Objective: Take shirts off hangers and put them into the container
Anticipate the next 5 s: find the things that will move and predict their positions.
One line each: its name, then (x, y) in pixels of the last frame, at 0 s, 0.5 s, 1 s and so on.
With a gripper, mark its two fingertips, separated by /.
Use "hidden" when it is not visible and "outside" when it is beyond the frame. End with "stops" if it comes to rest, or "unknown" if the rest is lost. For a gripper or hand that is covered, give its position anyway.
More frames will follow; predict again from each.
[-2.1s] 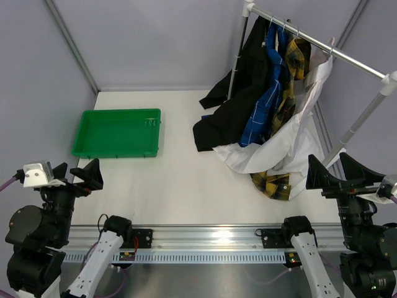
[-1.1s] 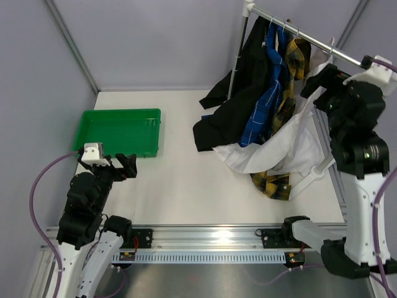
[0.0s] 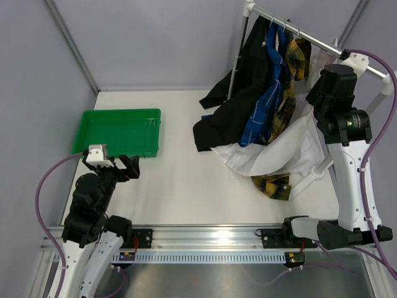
white shirt: (290, 142) (292, 135) (295, 144) (290, 159) (274, 157) (253, 146) (221, 149) (206, 176) (201, 188) (201, 195) (201, 198)
pink hanger: (323, 72) (333, 67) (328, 86) (308, 114) (288, 120) (270, 114) (245, 111) (209, 128) (196, 143) (191, 155) (190, 159)
robot's left gripper: (115, 156)/(138, 155) (114, 157)/(138, 155) (114, 157)/(137, 156) (114, 157)/(137, 156) (115, 157)/(138, 155) (115, 157)/(138, 155) (115, 158)/(138, 156) (108, 147)/(132, 145) (153, 136)/(173, 140) (178, 134)/(196, 139) (173, 136)/(185, 139)
robot's right gripper: (320, 90)/(321, 91) (328, 88)/(330, 89) (325, 108)/(326, 109) (317, 141)/(318, 142) (302, 156)/(303, 156) (291, 142)/(292, 140) (271, 117)/(272, 116) (231, 133)/(231, 132) (208, 159)/(208, 158) (203, 161)/(204, 160) (206, 163)/(206, 162)

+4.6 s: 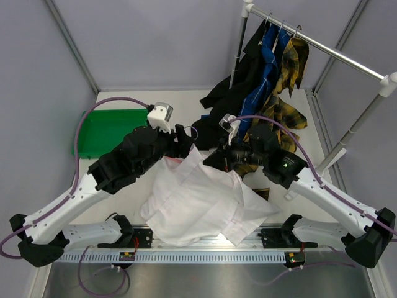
pink hanger: (190, 159) (189, 159) (189, 158) (189, 158) (189, 158) (189, 156) (188, 153) (186, 148) (185, 145) (182, 147) (180, 148)
robot's left gripper: (177, 134)/(193, 138) (177, 138)/(188, 141) (182, 139)/(192, 143) (183, 143)/(193, 147) (187, 145)/(197, 150) (193, 143)/(199, 146) (197, 141)/(197, 141) (195, 132)/(195, 132) (192, 129)/(192, 129) (189, 134)/(189, 134) (187, 135)/(187, 135)
robot's right gripper: (204, 162)/(205, 161) (206, 163)/(206, 162) (206, 163)/(207, 162) (207, 163)/(208, 163) (207, 163)/(208, 163) (207, 164)/(208, 163) (208, 162)/(208, 161) (210, 159)/(222, 148) (203, 150)/(216, 141) (193, 142)/(204, 134) (194, 139)/(194, 139)

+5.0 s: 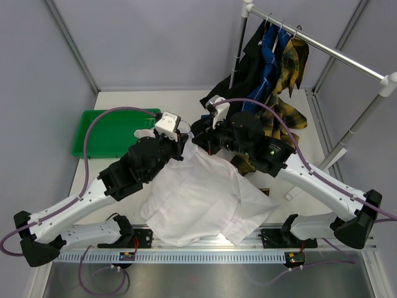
white shirt: (200, 192) (200, 189) (200, 186) (199, 184) (199, 182) stops
pink hanger: (180, 148) (179, 146) (178, 144) (178, 140) (175, 137) (170, 137) (166, 138) stops
robot's left gripper: (187, 135)/(187, 135) (186, 134)/(186, 134) (182, 132)/(182, 132) (183, 129)/(183, 129) (184, 123)/(184, 123) (172, 122)/(172, 122) (169, 124)/(169, 124) stops
robot's right gripper: (194, 139)/(194, 139) (204, 136)/(204, 136) (235, 134)/(235, 134) (221, 142)/(233, 136) (205, 137)/(218, 130) (197, 144)/(210, 143) (189, 137)/(202, 139) (190, 137)/(192, 138) (210, 141)/(210, 141) (232, 150)/(232, 150) (218, 140)/(232, 138)

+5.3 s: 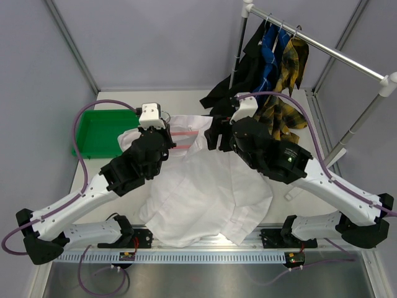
white shirt: (201, 180) (201, 181) (200, 182) (200, 183) (199, 183) (199, 185) (199, 188) stops
pink hanger: (166, 138) (166, 139) (166, 140) (166, 140) (166, 140) (169, 140) (172, 139) (176, 141) (180, 143) (182, 145) (183, 148)
robot's left gripper: (168, 124)/(168, 124) (168, 124)/(168, 124) (168, 125)/(168, 125) (167, 126)/(167, 126) (167, 126)/(167, 126) (169, 127)/(169, 127) (167, 126)/(167, 126) (172, 127)/(172, 127) (181, 129)/(181, 129) stops
robot's right gripper: (207, 132)/(226, 129) (206, 125)/(230, 122) (196, 133)/(219, 128) (203, 137)/(221, 134) (218, 137)/(219, 136) (230, 139)/(230, 139) (231, 149)/(231, 149) (223, 170)/(239, 164) (226, 161)/(247, 147) (209, 159)/(224, 142) (206, 157)/(212, 151)

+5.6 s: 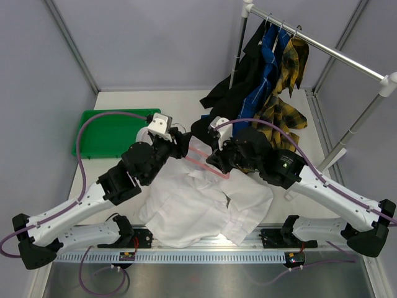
pink hanger: (185, 151) (185, 148) (185, 146) (187, 146) (195, 150) (203, 153) (219, 159) (241, 160) (262, 143) (298, 125) (319, 117)
robot's left gripper: (178, 128)/(191, 133) (166, 136)/(186, 141) (171, 142)/(191, 146) (168, 140)/(182, 140) (173, 135)/(173, 135) (164, 131)/(164, 131) (163, 131)/(164, 131) (167, 135)/(173, 135) (167, 145)/(187, 146) (161, 137)/(186, 139) (137, 128)/(163, 127)
robot's right gripper: (209, 159)/(209, 159) (212, 156)/(212, 156) (212, 155)/(212, 155) (211, 156)/(211, 156) (216, 158)/(216, 158) (226, 164)/(226, 164) (249, 174)/(249, 174) (268, 176)/(268, 176) (287, 163)/(287, 163) (319, 145)/(319, 145) (328, 149)/(328, 149)

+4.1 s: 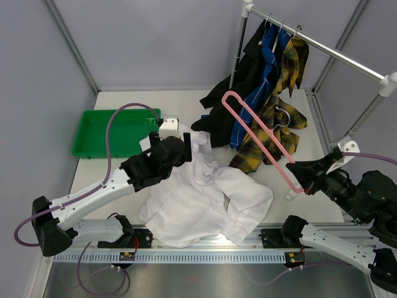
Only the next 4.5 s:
pink hanger: (265, 140) (302, 123) (318, 118) (313, 117) (309, 99) (309, 98) (310, 97) (315, 96) (323, 95) (331, 95)
robot's left gripper: (167, 145)/(188, 146) (160, 136)/(185, 138) (136, 128)/(162, 127) (132, 132)/(157, 130) (128, 133)/(153, 130) (127, 133)/(152, 130) (126, 133)/(152, 130) (124, 133)/(149, 130) stops
robot's right gripper: (289, 162)/(289, 162) (323, 145)/(323, 145) (327, 150)/(327, 150) (318, 141)/(318, 141) (309, 121)/(309, 121) (308, 106)/(308, 106) (306, 107)/(306, 107) (323, 120)/(323, 120) (324, 111)/(324, 111) (330, 108)/(330, 108)

